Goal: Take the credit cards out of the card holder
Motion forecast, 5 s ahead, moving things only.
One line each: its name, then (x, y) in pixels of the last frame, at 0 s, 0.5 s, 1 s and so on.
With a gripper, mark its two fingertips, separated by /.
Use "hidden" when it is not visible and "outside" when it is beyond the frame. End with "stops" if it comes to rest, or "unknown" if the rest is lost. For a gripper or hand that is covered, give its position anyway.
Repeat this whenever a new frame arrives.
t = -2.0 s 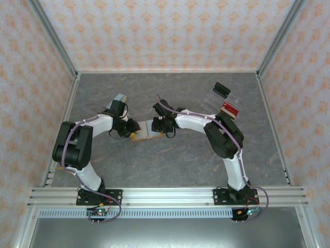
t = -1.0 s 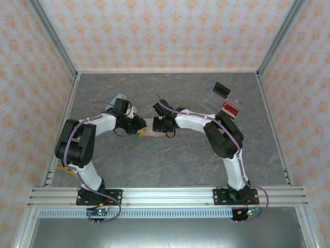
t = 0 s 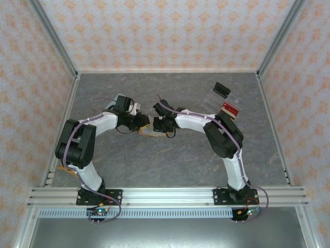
orange card holder: (153, 127) (152, 128) (146, 129) (146, 129) (146, 129) (146, 130) (145, 130) stops
robot's left gripper: (148, 126)/(150, 124) (146, 127)/(147, 126) (143, 126)/(146, 125) (149, 125)/(154, 123) (145, 127)/(147, 125) (144, 130)/(145, 130) (144, 130)/(145, 130) (139, 127)/(142, 125) (133, 130)/(136, 129) (132, 134)/(134, 133) (133, 134)/(134, 133)
robot's right gripper: (156, 129)/(157, 130) (156, 130)/(157, 130) (159, 125)/(163, 125) (162, 124)/(165, 125) (155, 125)/(158, 126) (155, 128)/(158, 129) (154, 129)/(156, 129) (152, 126)/(154, 126) (152, 127)/(155, 128) (152, 129)/(155, 130) (150, 128)/(152, 129)

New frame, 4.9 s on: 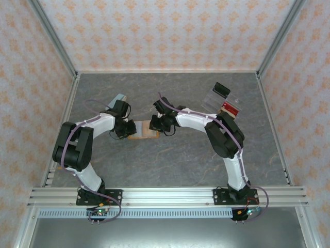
orange card holder: (143, 130) (143, 129) (135, 128) (133, 127) (133, 128) (140, 130) (154, 133) (157, 133) stops
gold card with black stripe: (148, 129) (145, 126) (138, 129) (129, 125) (126, 125) (133, 128) (147, 131) (150, 132) stops
gold card with black stripe: hidden (150, 128) hidden (136, 129) (136, 130) (145, 131) (159, 133) stops
robot's left gripper: (132, 134)/(134, 133) (133, 134)/(134, 133) (123, 132)/(125, 131) (120, 133)/(121, 132) (114, 131)/(116, 130) (119, 134)/(121, 133) (131, 132)/(133, 130) (142, 129)/(143, 128) stops
robot's right gripper: (151, 129)/(153, 129) (143, 124)/(146, 125) (137, 127)/(140, 129) (131, 120)/(134, 122) (125, 118)/(130, 121) (131, 125)/(136, 126) (151, 132)/(156, 131) (156, 127)/(160, 129) (154, 127)/(157, 129) (153, 128)/(155, 129) (153, 128)/(154, 129)

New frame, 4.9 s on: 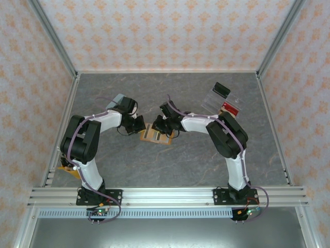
gold card with black stripe: (150, 132) (150, 132) (153, 132) (160, 130) (161, 118) (158, 110) (155, 104) (152, 99) (154, 98) (170, 92) (202, 94)
robot's left gripper: (144, 130)/(144, 130) (144, 130)/(144, 130) (144, 130)/(144, 129) (141, 128)/(144, 126) (130, 119)/(141, 112) (139, 110)/(146, 101) (146, 104)/(150, 98) (150, 98)/(150, 98) (153, 98)/(153, 97) (140, 110)/(147, 103) (119, 117)/(134, 108)
robot's right gripper: (153, 129)/(155, 130) (153, 128)/(154, 129) (155, 128)/(155, 128) (163, 126)/(163, 126) (166, 114)/(166, 114) (162, 102)/(162, 102) (157, 98)/(157, 98) (156, 96)/(157, 97) (154, 96)/(155, 96) (168, 94)/(168, 94) (204, 88)/(204, 88)

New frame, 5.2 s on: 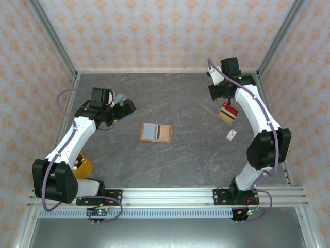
gold card with black stripe: (216, 96) (229, 111) (229, 114) (228, 115) stops
robot's left gripper: (118, 117)/(133, 109) (118, 117)/(132, 109) (119, 118)/(134, 109) (121, 119)/(136, 110) (122, 120)/(136, 111) (122, 120)/(136, 111) (127, 122)/(140, 114) (149, 127)/(155, 123) (153, 130)/(156, 128) (155, 131)/(158, 129) (157, 130)/(160, 128)
robot's right gripper: (213, 91)/(213, 91) (231, 108)/(231, 108) (228, 111)/(228, 111) (226, 113)/(227, 112) (225, 112)/(226, 111) (225, 110)/(227, 107) (200, 106)/(204, 104) (171, 120)/(176, 121) (165, 130)/(168, 131) stops

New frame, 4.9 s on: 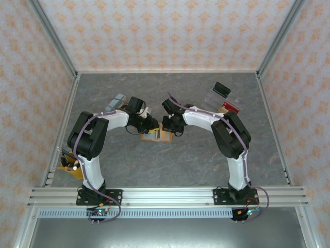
gold card with black stripe: (162, 131) (160, 130) (156, 128) (150, 122) (153, 114) (153, 110) (169, 101) (204, 87) (229, 85) (230, 105) (228, 111)
robot's left gripper: (157, 130)/(159, 128) (157, 129)/(158, 128) (151, 126)/(152, 126) (145, 120)/(145, 120) (148, 112)/(148, 112) (147, 108)/(147, 108) (131, 115)/(140, 108) (117, 118)/(133, 111) stops
robot's right gripper: (166, 130)/(168, 130) (166, 130)/(168, 130) (166, 130)/(168, 130) (159, 119)/(166, 121) (152, 105)/(159, 111) (154, 107)/(155, 108) (166, 99)/(166, 99) (210, 79)/(210, 79) (230, 82)/(230, 82) (228, 101)/(228, 101) (225, 108)/(225, 108)

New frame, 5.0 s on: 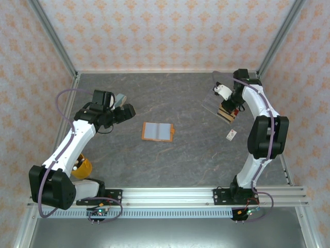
robot's left gripper: (116, 120)/(132, 113) (116, 120)/(132, 113) (116, 120)/(133, 113) (118, 121)/(134, 114) (137, 128)/(147, 124) (143, 129)/(150, 127) (144, 131)/(149, 130) (141, 128)/(146, 127) (140, 131)/(145, 129) (142, 131)/(143, 131) (147, 131)/(147, 131)
robot's right gripper: (225, 108)/(225, 108) (225, 109)/(225, 109) (225, 109)/(226, 107) (222, 102)/(225, 100) (199, 104)/(203, 105) (172, 124)/(179, 126) (167, 132)/(171, 134) (165, 132)/(171, 133) (162, 134)/(168, 135) (163, 135)/(163, 135) (160, 134)/(160, 134)

